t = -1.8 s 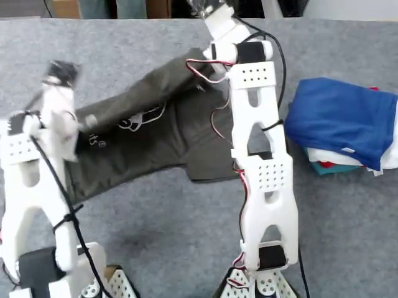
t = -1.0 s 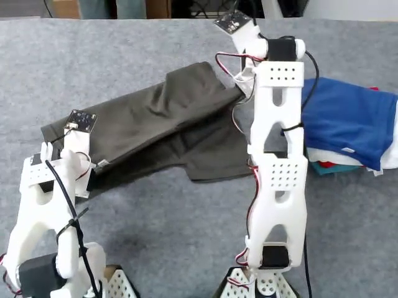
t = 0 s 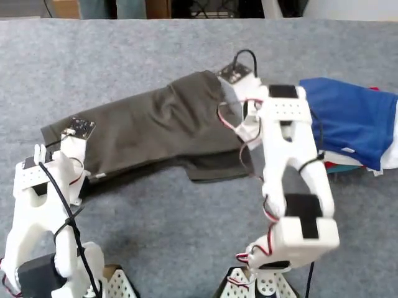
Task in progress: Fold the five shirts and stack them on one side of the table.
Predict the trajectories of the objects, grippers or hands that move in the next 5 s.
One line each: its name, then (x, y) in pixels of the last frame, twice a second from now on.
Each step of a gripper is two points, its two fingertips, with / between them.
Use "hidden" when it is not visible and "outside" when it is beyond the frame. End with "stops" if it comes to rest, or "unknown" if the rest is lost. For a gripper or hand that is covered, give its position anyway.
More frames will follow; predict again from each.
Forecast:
left gripper: (85, 189)/(81, 191) (76, 196)/(71, 201) (67, 203)/(61, 211) (65, 162)/(57, 173) (71, 145)/(63, 154) (66, 144)/(61, 148) stops
right gripper: (248, 145)/(251, 142) (250, 150)/(255, 147) (253, 156)/(258, 152) (222, 113)/(233, 109) (210, 100)/(220, 97) (211, 92)/(222, 90) (211, 105)/(222, 102) (208, 126)/(220, 123) (204, 150)/(217, 146) (201, 173)/(214, 169) (202, 147)/(215, 144)

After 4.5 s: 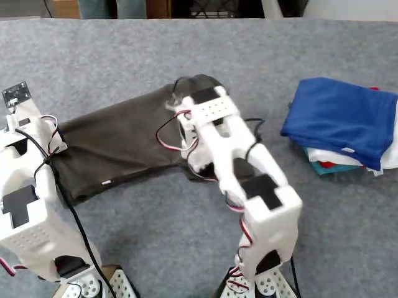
right gripper: (201, 173)/(214, 169) (202, 147)/(215, 144) (204, 121)/(215, 118) (205, 101)/(216, 99) (207, 106)/(217, 102) (211, 102)/(221, 97) (224, 149)/(233, 142) (217, 181)/(227, 173) (214, 173)/(221, 167) (211, 162)/(214, 158) (204, 144)/(207, 140)

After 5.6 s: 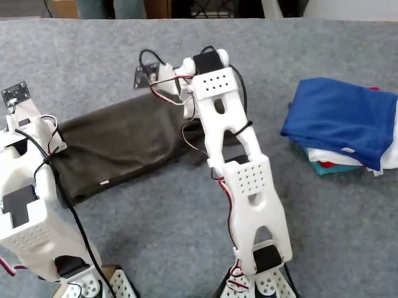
left gripper: (64, 143)/(60, 147) (64, 143)/(60, 147) (64, 143)/(60, 147) (64, 143)/(60, 147) (64, 143)/(60, 147) (64, 143)/(60, 147) (64, 143)/(60, 147) (64, 143)/(60, 147) (64, 143)/(60, 147) (48, 149)/(42, 161) (54, 167)/(48, 180)
right gripper: (195, 122)/(199, 119) (203, 137)/(211, 130) (202, 137)/(209, 131) (199, 129)/(203, 126) (197, 109)/(201, 106) (205, 105)/(212, 99) (187, 128)/(195, 122) (187, 124)/(195, 118) (186, 120)/(194, 114) (205, 111)/(215, 103) (220, 125)/(230, 116)

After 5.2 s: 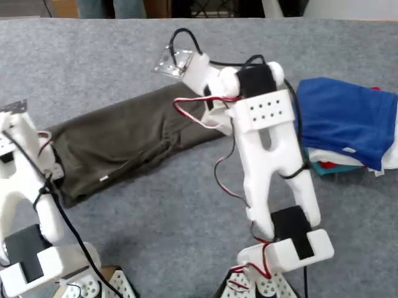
dark olive T-shirt: (137, 133) (139, 133) (138, 134) (136, 135) (135, 136) (134, 137) (135, 137) (146, 132) (157, 128) (169, 123) (180, 119)
left gripper: (63, 177)/(57, 188) (77, 171)/(71, 183) (72, 170)/(62, 176) (67, 168)/(54, 169) (61, 163)/(48, 164) (57, 167)/(50, 174) (58, 162)/(54, 166) (79, 143)/(76, 146) (101, 124)/(97, 126) (166, 112)/(162, 112) (204, 103)/(200, 104)
right gripper: (226, 135)/(235, 125) (238, 132)/(246, 122) (238, 132)/(246, 122) (238, 132)/(246, 122) (237, 131)/(246, 121) (237, 131)/(246, 121) (237, 131)/(246, 121) (278, 134)/(289, 125) (320, 137)/(332, 128) (335, 137)/(347, 129) (337, 137)/(349, 129)

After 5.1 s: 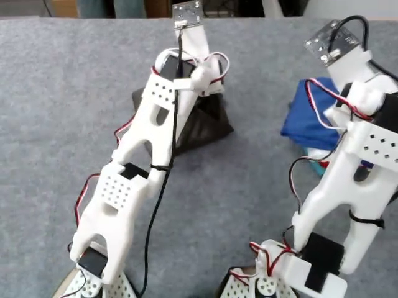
dark olive T-shirt: (182, 118) (187, 120) (190, 119) (190, 119) (190, 119) (191, 119) (192, 119) stops
left gripper: (210, 102)/(206, 102) (236, 83)/(213, 97) (143, 84)/(129, 92) (60, 122)/(54, 129) (52, 141)/(48, 145) (52, 141)/(48, 145) (52, 141)/(48, 145) (52, 141)/(48, 145) (68, 133)/(62, 138) (107, 113)/(99, 120) (146, 94)/(136, 102)
right gripper: (337, 137)/(349, 129) (337, 137)/(349, 129) (265, 124)/(277, 117) (197, 119)/(207, 113) (193, 123)/(202, 118) (220, 129)/(229, 124) (238, 144)/(247, 140) (238, 147)/(245, 144) (254, 139)/(259, 136) (252, 137)/(259, 134) (250, 136)/(259, 133)

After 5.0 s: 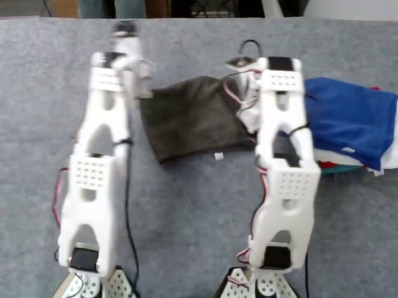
dark olive T-shirt: (195, 119) (192, 118) (182, 115) (181, 115) (181, 115) (181, 115) (181, 115) (223, 109) (264, 102) (306, 96) (344, 105)
left gripper: (146, 94)/(136, 102) (144, 104)/(140, 105) (130, 104)/(126, 106) (123, 99)/(116, 104) (113, 89)/(101, 101) (80, 91)/(70, 106) stops
right gripper: (250, 136)/(259, 133) (272, 139)/(282, 137) (233, 127)/(243, 124) (232, 126)/(243, 124) (224, 107)/(237, 106) (202, 120)/(217, 119) (205, 118)/(210, 117) (246, 110)/(251, 109) (287, 102)/(292, 102) (328, 94)/(333, 94) (380, 116)/(384, 118)

